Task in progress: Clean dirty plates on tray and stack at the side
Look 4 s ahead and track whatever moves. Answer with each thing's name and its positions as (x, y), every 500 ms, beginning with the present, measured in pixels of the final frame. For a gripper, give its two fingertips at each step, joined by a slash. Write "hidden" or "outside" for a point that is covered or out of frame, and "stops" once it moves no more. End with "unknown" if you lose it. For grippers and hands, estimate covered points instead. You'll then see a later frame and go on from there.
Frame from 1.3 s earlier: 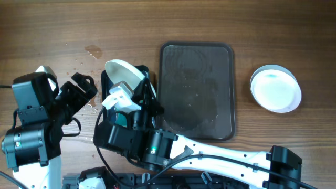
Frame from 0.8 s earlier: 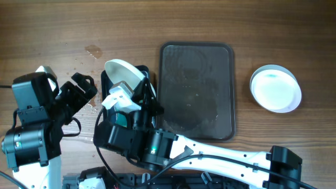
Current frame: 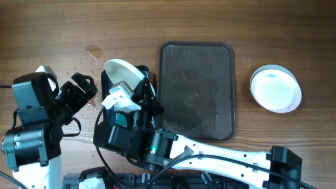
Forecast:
white plate: (131, 83) (147, 75) (180, 72) (277, 92) (275, 86) stops
robot's left gripper: (69, 99)/(91, 79) (69, 99)/(91, 79) (69, 99)/(91, 79) (70, 99)/(92, 79) (70, 99)/(92, 79) (70, 99)/(92, 79) (70, 99)/(91, 79) (70, 99)/(92, 79) (72, 103)/(95, 86)
robot's right gripper: (145, 79)/(145, 79) (143, 77)/(144, 77) (227, 59)/(227, 59) (303, 100)/(306, 104) (261, 94)/(264, 96) (244, 108)/(273, 103) (223, 108)/(250, 94) stops

